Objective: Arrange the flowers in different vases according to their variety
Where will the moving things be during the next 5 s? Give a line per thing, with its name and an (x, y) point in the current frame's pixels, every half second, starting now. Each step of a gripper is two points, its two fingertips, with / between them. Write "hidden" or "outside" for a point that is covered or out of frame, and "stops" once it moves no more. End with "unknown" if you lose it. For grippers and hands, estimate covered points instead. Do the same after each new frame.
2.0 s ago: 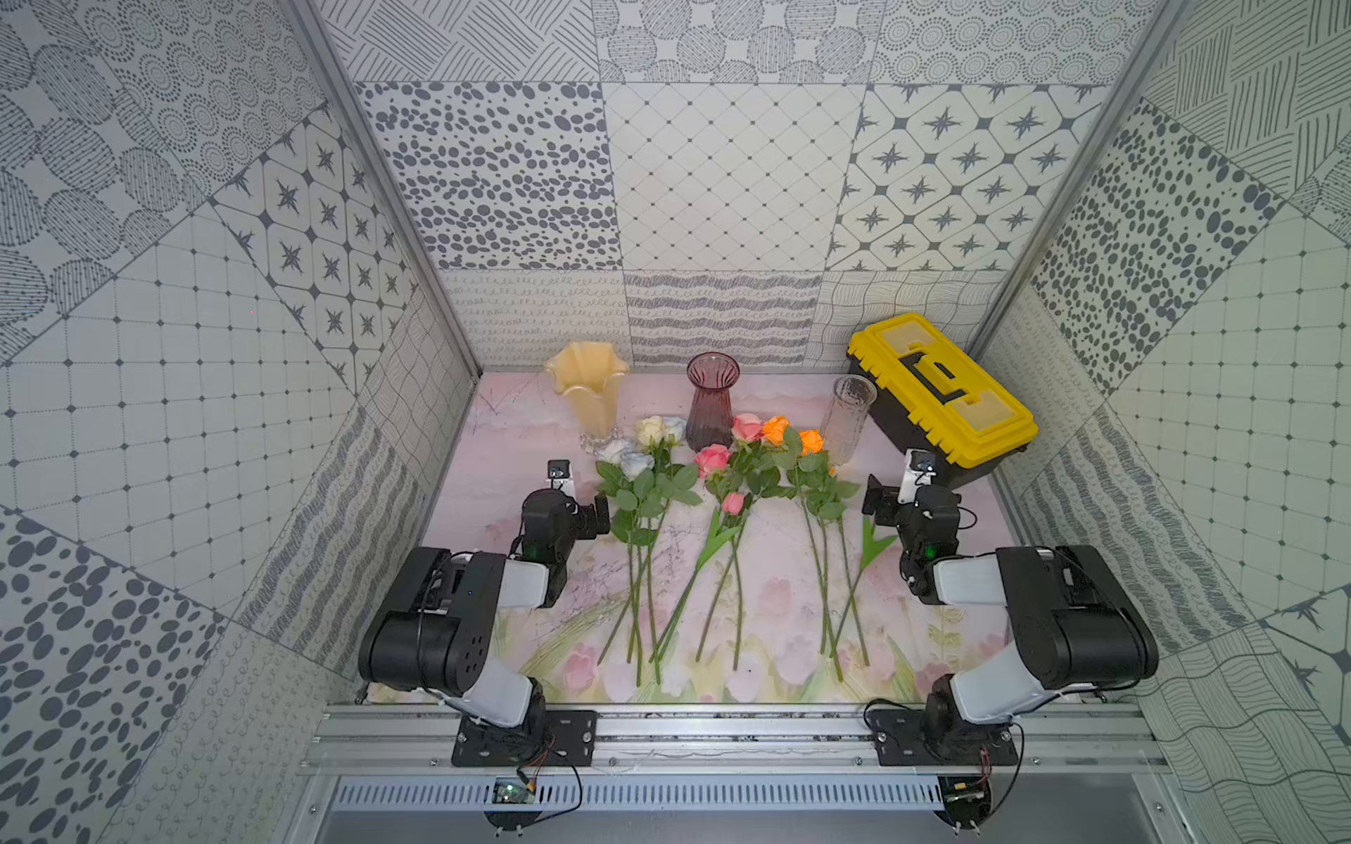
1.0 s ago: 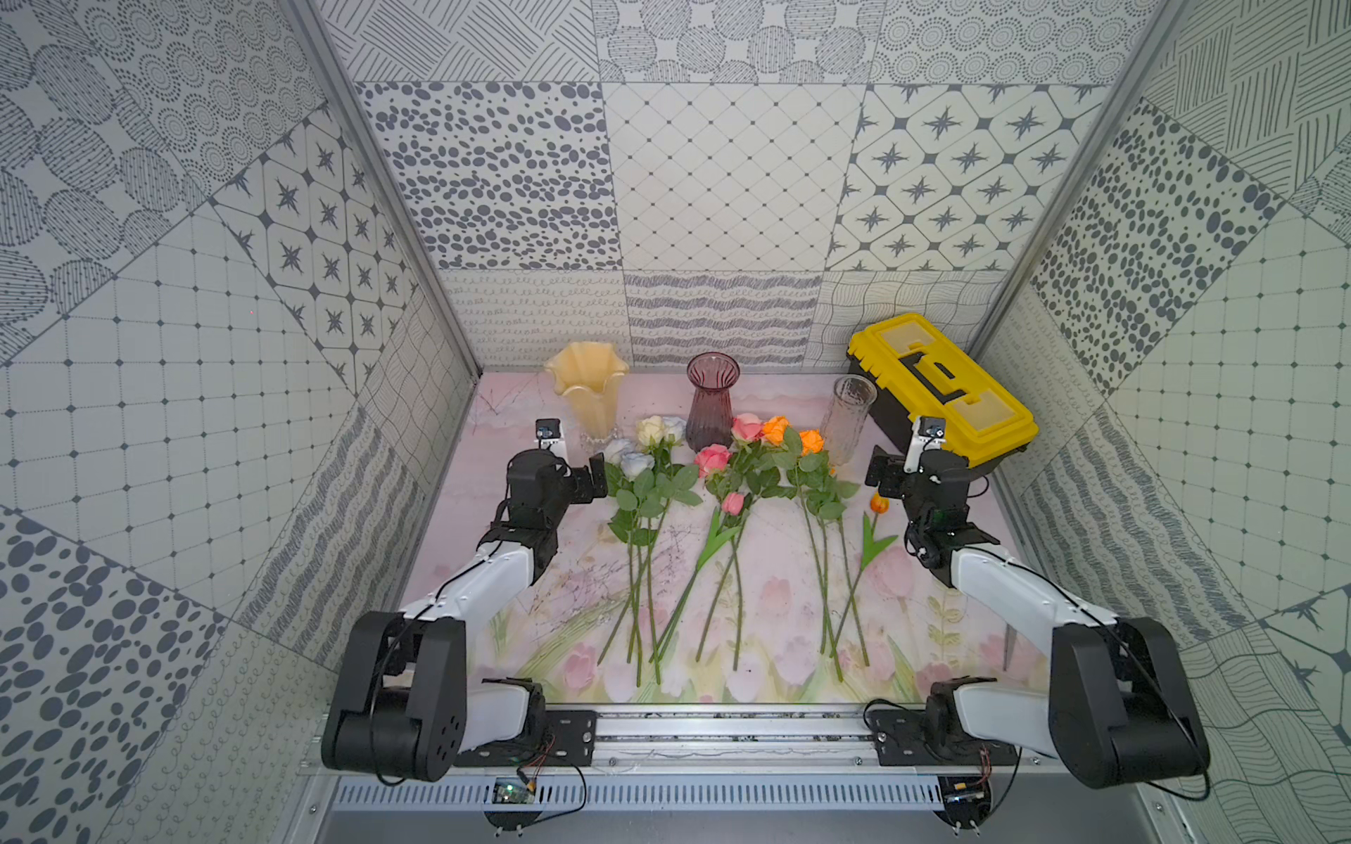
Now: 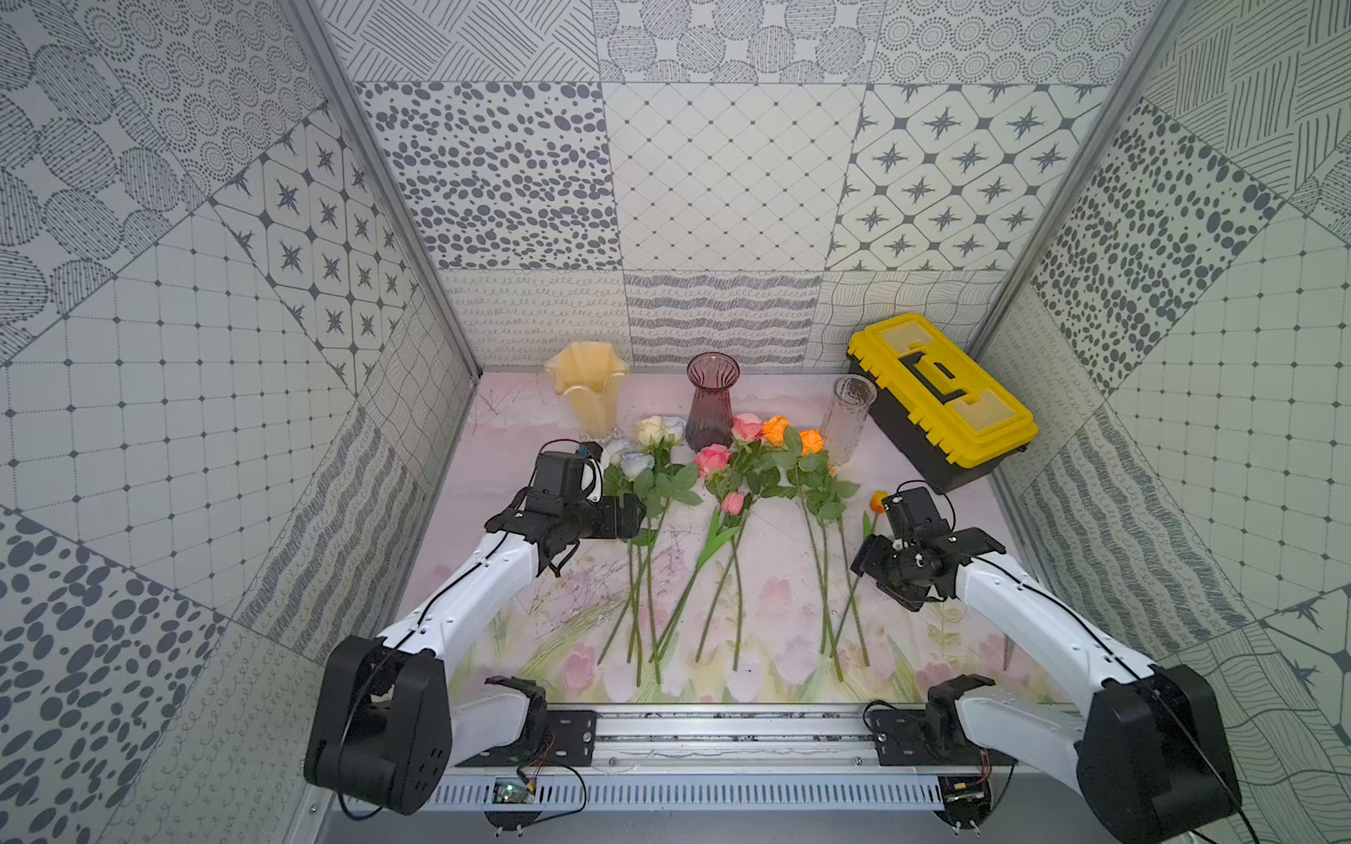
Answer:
orange tulip: (863, 565) (863, 565) (863, 565) (863, 565) (872, 536) (894, 387) (904, 292) (880, 305) (854, 371) (851, 402) (851, 405)
robot's left gripper: (598, 511)/(644, 510) (599, 513)/(646, 512) (600, 514)/(646, 513) (600, 515)/(646, 513) (600, 517)/(646, 515) (605, 519)/(651, 518) (616, 524)/(660, 524) (618, 525)/(662, 525) (608, 521)/(654, 521) (598, 541)/(640, 540) (630, 553)/(662, 561)
robot's right gripper: (856, 566)/(890, 590) (856, 564)/(878, 581) (853, 570)/(868, 581) (860, 578)/(862, 579) (870, 541)/(872, 542) (892, 397)/(895, 397) (905, 308)/(908, 308) (878, 323)/(881, 323) (834, 359)/(878, 364) (833, 377)/(880, 385) (830, 445)/(871, 457)

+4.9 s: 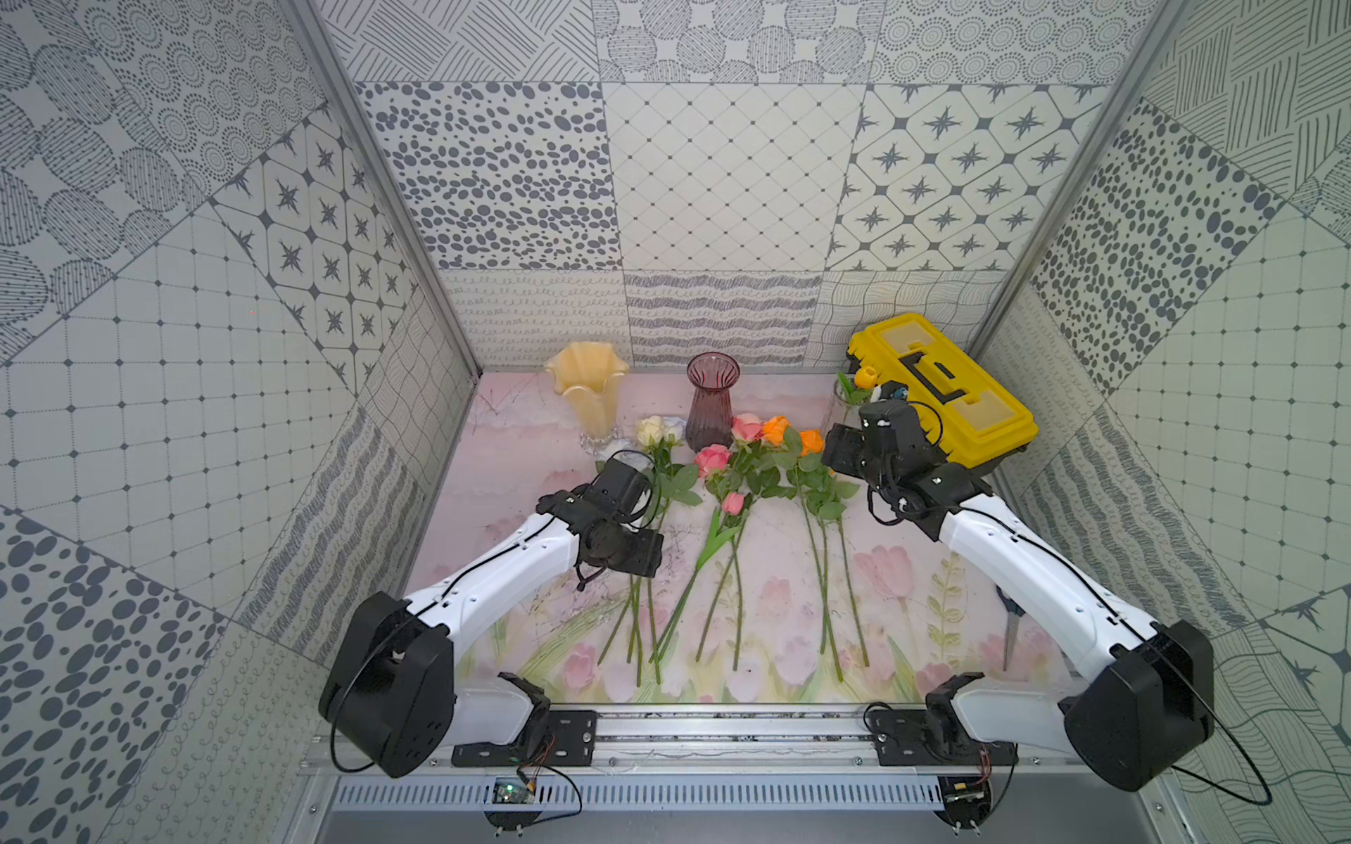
pale blue rose: (652, 523) (652, 523) (652, 523) (652, 523) (652, 519) (654, 477) (657, 351) (596, 215) (563, 170) (581, 262) (609, 285)
robot's left gripper: (623, 555)/(659, 562) (638, 559)/(658, 565) (640, 567)/(653, 572) (643, 568)/(646, 570) (642, 563)/(646, 565) (645, 530)/(648, 531) (649, 436)/(653, 437) (606, 307)/(610, 307) (584, 267)/(588, 267) (566, 329)/(617, 333) (564, 364)/(618, 366)
robot's right gripper: (828, 435)/(870, 447) (839, 452)/(878, 467) (844, 462)/(880, 477) (847, 467)/(882, 483) (847, 470)/(883, 486) (847, 473)/(882, 489) (843, 475)/(878, 491) (838, 480)/(872, 496) (833, 480)/(867, 496) (824, 484)/(859, 500) (816, 493)/(852, 506)

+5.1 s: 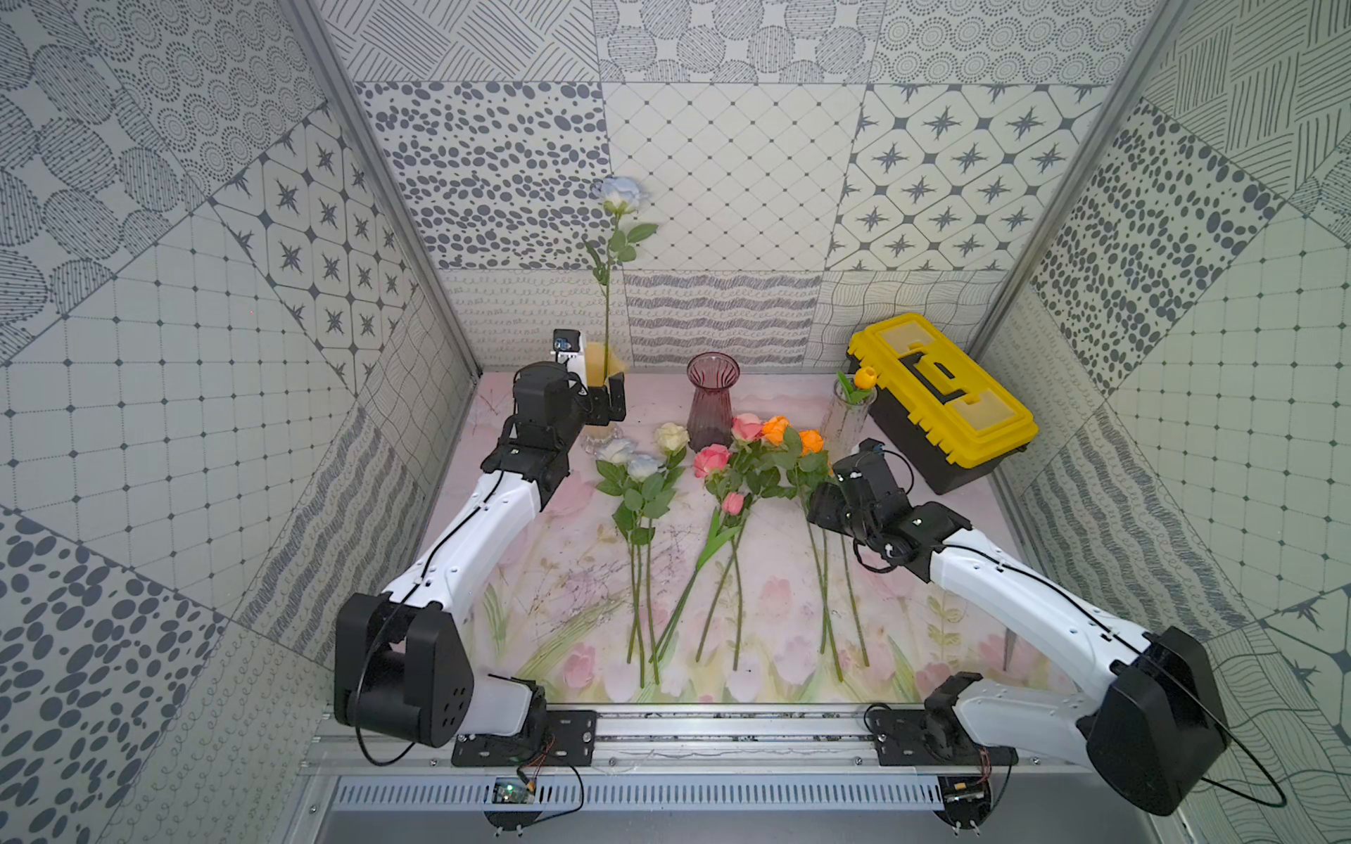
orange rose: (804, 515) (804, 515) (804, 515) (804, 515) (802, 515) (804, 511) (812, 470) (843, 338) (996, 179) (958, 200) (938, 211)
robot's left gripper: (567, 372)/(621, 376) (574, 432)/(629, 437) (592, 493)/(641, 495) (598, 501)/(644, 502) (600, 503)/(646, 503) (601, 504)/(647, 503) (603, 506)/(649, 505) (605, 508)/(651, 507) (613, 512)/(657, 512) stops
robot's right gripper: (811, 498)/(848, 509) (796, 512)/(832, 517) (792, 526)/(822, 526) (792, 530)/(816, 529) (799, 537)/(807, 537) (801, 531)/(804, 531) (806, 489)/(810, 489) (833, 386)/(836, 386) (954, 247)/(958, 248) (948, 230)/(952, 231) (910, 283)/(913, 284)

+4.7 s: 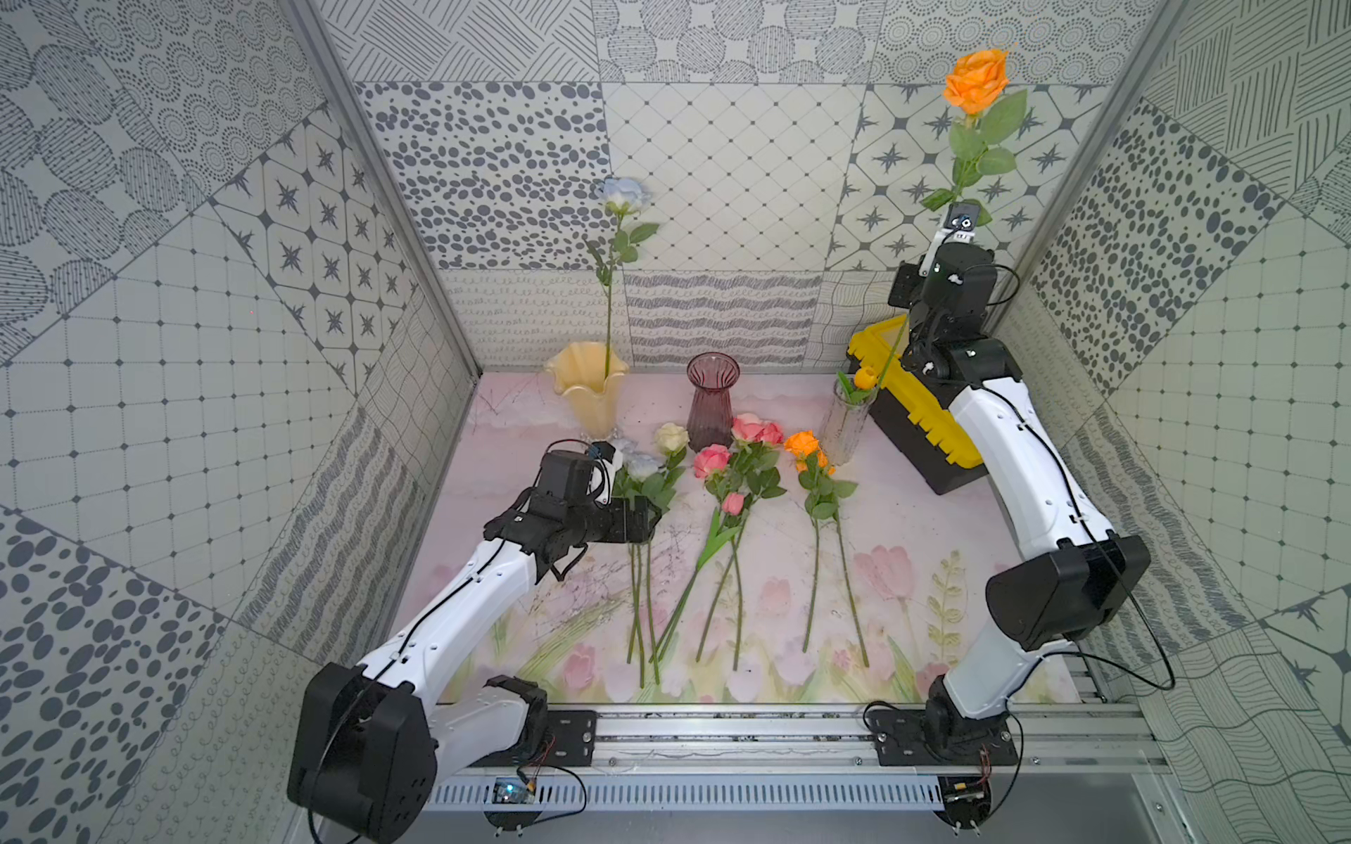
orange rose: (946, 207) (934, 213) (915, 226) (885, 263) (851, 321) stops
robot's left gripper: (615, 513)/(660, 514) (617, 514)/(662, 515) (618, 514)/(662, 515) (618, 514)/(663, 515) (619, 517)/(664, 519) (643, 533)/(685, 543) (669, 556)/(700, 573) (682, 572)/(703, 585) (683, 579)/(697, 587) stops
robot's right gripper: (929, 254)/(932, 255) (907, 283)/(911, 283) (908, 240)/(912, 240) (876, 306)/(888, 307) (871, 331)/(919, 339) (869, 386)/(915, 397) (857, 447)/(898, 462) (853, 480)/(891, 496) stops

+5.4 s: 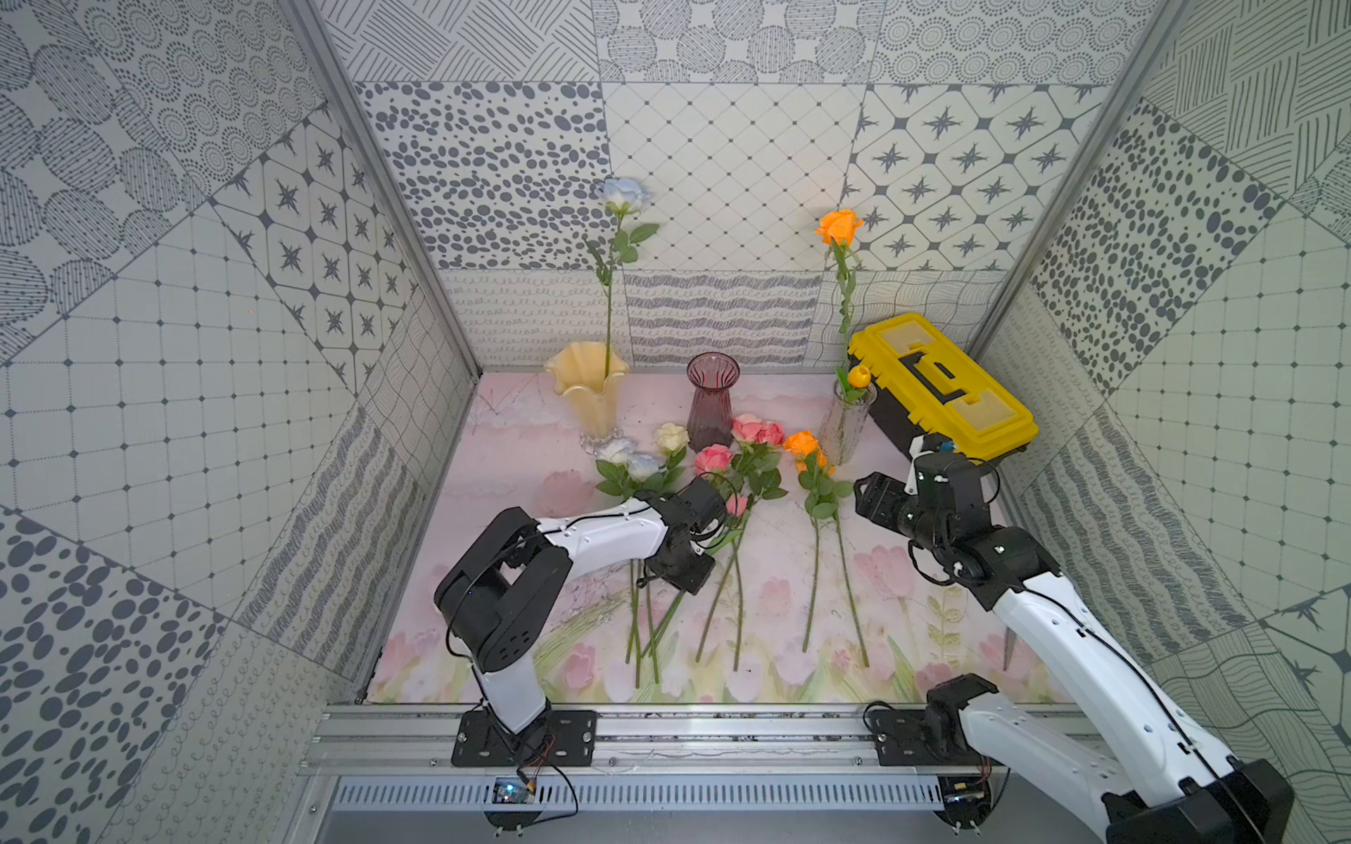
pink tulip: (699, 565) (699, 565) (699, 565) (701, 557) (704, 493) (709, 396) (719, 298) (726, 270) (728, 342) (728, 364) (728, 365)
robot's left gripper: (689, 581)/(693, 584) (688, 582)/(693, 586) (689, 583)/(691, 584) (688, 573)/(689, 574) (693, 533)/(694, 533) (699, 437)/(701, 438) (718, 323)/(720, 323) (722, 295)/(724, 295) (700, 336)/(734, 350) (677, 351)/(726, 369) (651, 436)/(702, 456)
robot's right gripper: (856, 484)/(892, 500) (856, 484)/(892, 500) (856, 485)/(892, 500) (857, 484)/(891, 499) (850, 489)/(885, 504) (831, 499)/(865, 511) (819, 510)/(852, 521) (819, 509)/(852, 521) (814, 509)/(847, 521) (809, 512)/(842, 524) (806, 518)/(839, 530)

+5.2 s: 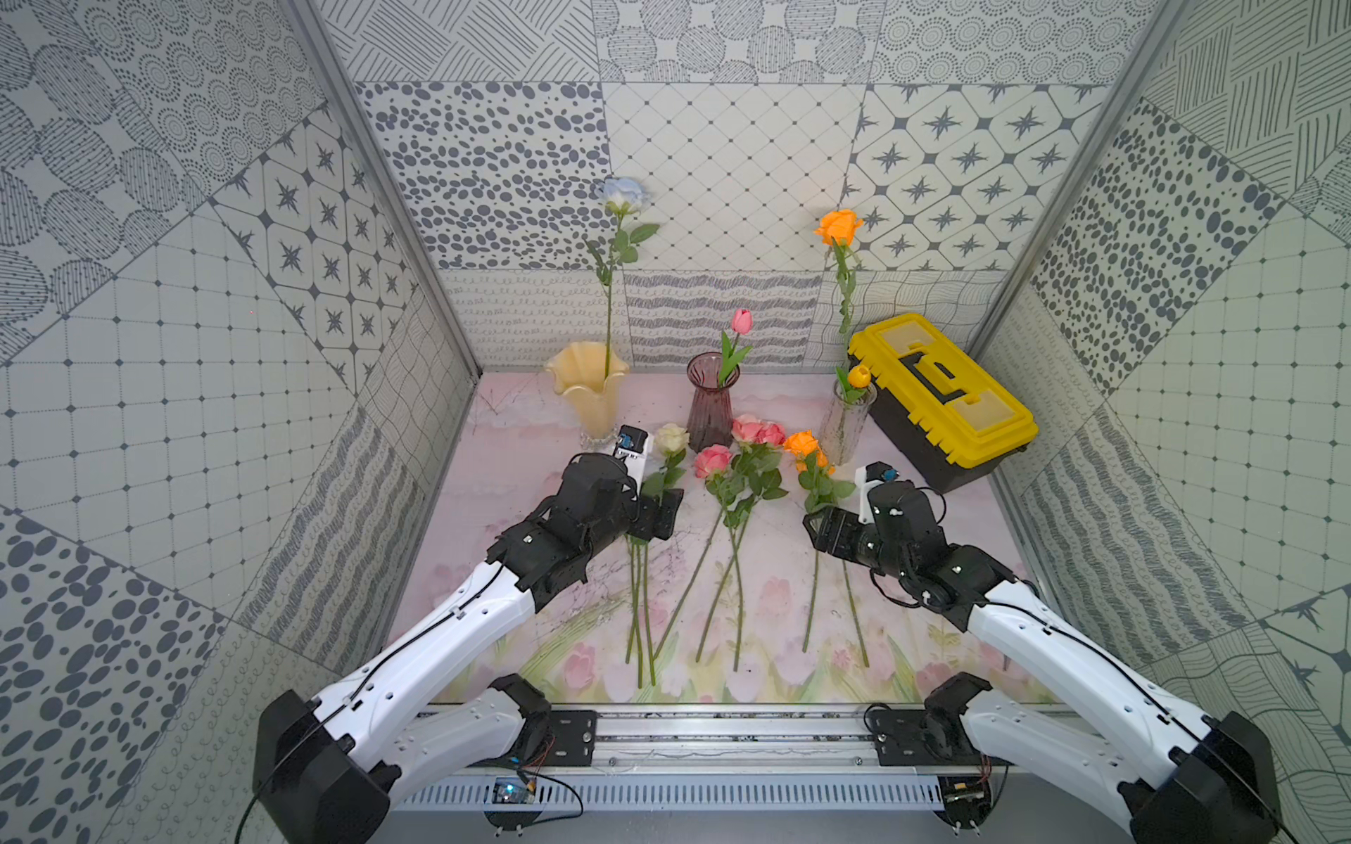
pale blue rose: (640, 544) (640, 544) (640, 544) (640, 544) (636, 544) (632, 539) (630, 507) (621, 408) (611, 280) (593, 255) (576, 266)
robot's left gripper: (630, 476)/(681, 492) (604, 554)/(646, 560) (604, 587)/(634, 586) (614, 580)/(638, 578) (622, 575)/(636, 574) (628, 572)/(631, 572) (629, 541)/(631, 541) (616, 456)/(619, 457) (604, 327)/(607, 328) (573, 257)/(576, 258) (568, 322)/(591, 323)

